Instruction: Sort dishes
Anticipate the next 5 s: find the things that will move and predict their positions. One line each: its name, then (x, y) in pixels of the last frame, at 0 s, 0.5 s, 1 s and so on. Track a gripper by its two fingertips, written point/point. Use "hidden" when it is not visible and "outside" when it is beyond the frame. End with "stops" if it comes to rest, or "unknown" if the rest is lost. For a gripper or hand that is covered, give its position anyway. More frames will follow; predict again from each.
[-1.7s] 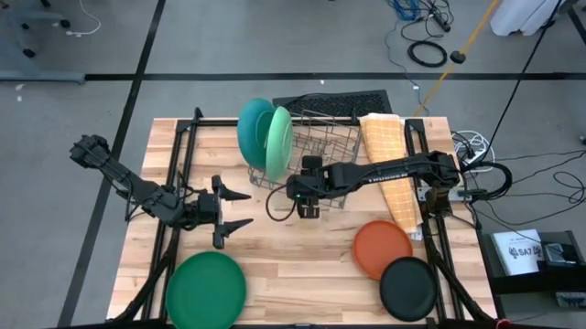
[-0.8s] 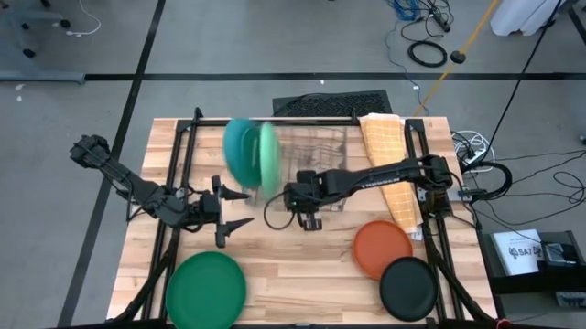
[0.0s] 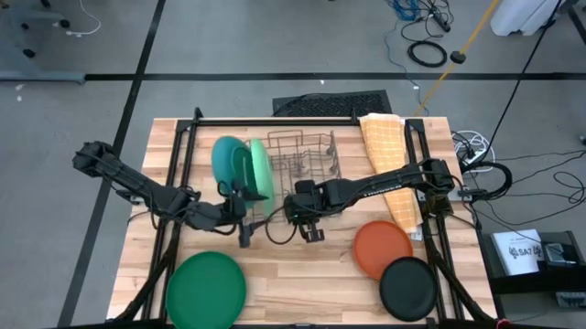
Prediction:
light green plate: (262, 176) (260, 176) (265, 180) (264, 181) (264, 174) (265, 165) (264, 165) (261, 166) (259, 167) (262, 177) (260, 180)
robot's left gripper: (269, 197)/(273, 218) (260, 184)/(267, 204) (259, 197)/(265, 218) (255, 190)/(265, 206) (266, 194)/(273, 206) (269, 200)/(269, 201) (265, 200)/(266, 200) (264, 200)/(264, 200) (263, 199)/(264, 199) (262, 197)/(266, 205) (255, 186)/(260, 195)

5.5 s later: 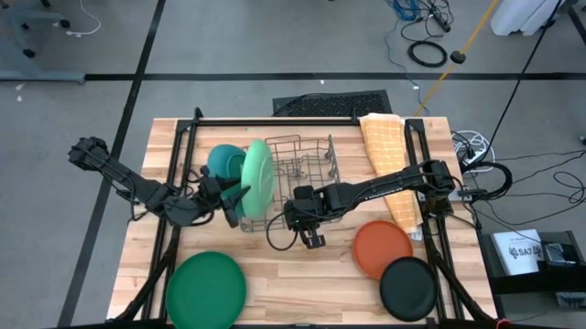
light green plate: (257, 179) (256, 182) (259, 171) (260, 171) (260, 171) (255, 172) (244, 176) stops
robot's left gripper: (245, 177)/(251, 186) (243, 178)/(249, 188) (239, 172)/(250, 190) (239, 171)/(246, 193) (257, 161)/(261, 170) (254, 164)/(255, 166) (234, 173)/(235, 174) (242, 172)/(243, 174) (234, 170)/(241, 182) (230, 168)/(237, 181) (229, 173)/(236, 185)
robot's right gripper: (299, 222)/(299, 222) (299, 221)/(298, 221) (299, 222)/(299, 221) (299, 222)/(299, 221) (299, 222)/(299, 221) (299, 222)/(299, 221) (299, 221)/(298, 221) (298, 221)/(298, 221) (296, 224)/(294, 217) (288, 222)/(284, 210) (271, 263)/(264, 254)

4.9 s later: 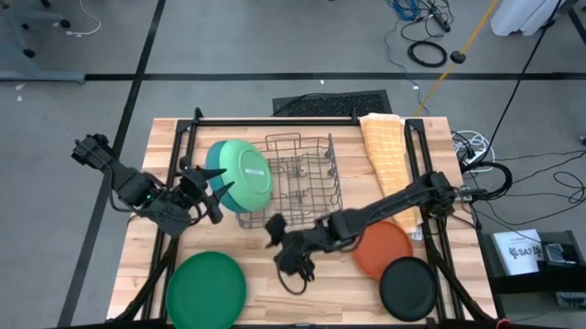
dark green plate: (206, 292) (206, 292) (206, 292) (206, 292) (206, 292) (213, 308) (217, 317) (219, 313) (226, 302) (232, 292) (235, 285)
robot's left gripper: (228, 170)/(235, 182) (240, 201)/(244, 214) (230, 266)/(230, 280) (220, 286)/(221, 300) (225, 310)/(225, 323) (246, 318)/outside (246, 308)/(243, 321) (245, 285)/(243, 298) (249, 273)/(247, 285) (254, 260)/(253, 273) (258, 261)/(257, 274)
robot's right gripper: (273, 256)/(266, 246) (262, 285)/(254, 277) (256, 298)/(248, 292) (250, 302)/(242, 296) (249, 301)/(241, 294) (255, 299)/(247, 293) (254, 294)/(250, 291) (255, 283)/(251, 280) (264, 270)/(260, 267) (280, 265)/(277, 261) (292, 274)/(284, 265)

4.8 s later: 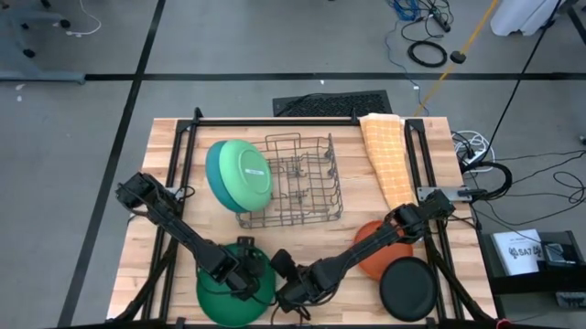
dark green plate: (235, 285) (235, 285) (235, 284) (242, 275) (256, 265) (272, 244) (276, 239) (276, 239) (277, 235) (281, 223) (281, 203)
robot's left gripper: (256, 260)/(255, 273) (254, 255)/(253, 269) (250, 249)/(250, 264) (250, 248)/(250, 263) (241, 244)/(238, 261) (247, 251)/(242, 268) (250, 259)/(243, 275) (251, 265)/(244, 281) (254, 262)/(250, 271) (257, 261)/(257, 262) (276, 216)/(276, 218)
robot's right gripper: (286, 275)/(281, 269) (281, 295)/(272, 287) (274, 296)/(267, 291) (270, 296)/(270, 296) (285, 294)/(285, 294) (309, 264)/(309, 264) (309, 266)/(309, 266) (308, 266)/(308, 266) (306, 265)/(306, 264) (302, 246)/(297, 238) (337, 210)/(337, 198)

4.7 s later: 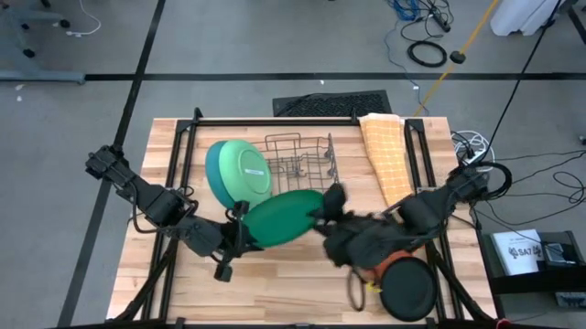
dark green plate: (283, 218) (280, 193) (278, 167) (274, 160) (272, 163) (272, 164) (272, 164) (266, 170) (250, 172) stops
robot's left gripper: (265, 248)/(264, 250) (284, 196)/(285, 197) (285, 175)/(285, 176) (278, 171)/(279, 171) (276, 176)/(277, 176) (277, 176)/(281, 179) (276, 180)/(287, 188) (263, 179)/(275, 190) (237, 178)/(251, 190) (244, 196)/(253, 216) (246, 199)/(255, 219)
robot's right gripper: (309, 226)/(305, 215) (345, 214)/(346, 201) (348, 231)/(348, 219) (343, 240)/(342, 229) (338, 246)/(338, 235) (333, 241)/(333, 229) (314, 221)/(314, 210) (290, 205)/(292, 193) (276, 195)/(277, 183) (291, 199)/(291, 187) (336, 242)/(336, 230)

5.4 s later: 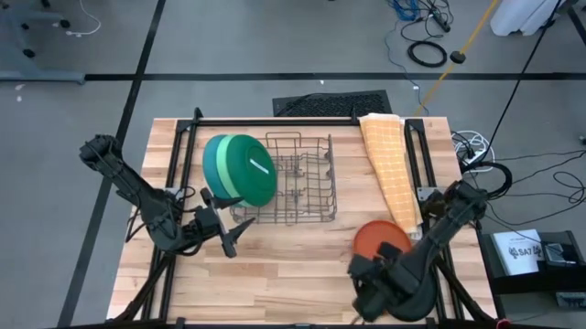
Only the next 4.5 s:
black plate: (408, 289) (408, 289) (408, 289) (406, 285) (403, 281) (369, 260) (310, 250) (291, 262) (283, 258) (276, 254)
orange plate: (383, 250) (383, 250) (383, 250) (380, 246) (376, 241) (367, 240) stops
robot's left gripper: (246, 198)/(255, 218) (251, 189)/(260, 210) (253, 187)/(262, 208) (253, 187)/(262, 208) (253, 187)/(262, 208) (258, 196)/(265, 218) (268, 213)/(265, 239) (262, 233)/(252, 259) (260, 240)/(249, 261) (251, 257)/(249, 259)
robot's right gripper: (365, 283)/(370, 272) (378, 305)/(389, 295) (378, 299)/(388, 292) (383, 294)/(386, 292) (387, 301)/(387, 301) (371, 293)/(371, 293) (319, 283)/(319, 283) (324, 293)/(324, 293) (317, 279)/(317, 279) (314, 267)/(312, 265)

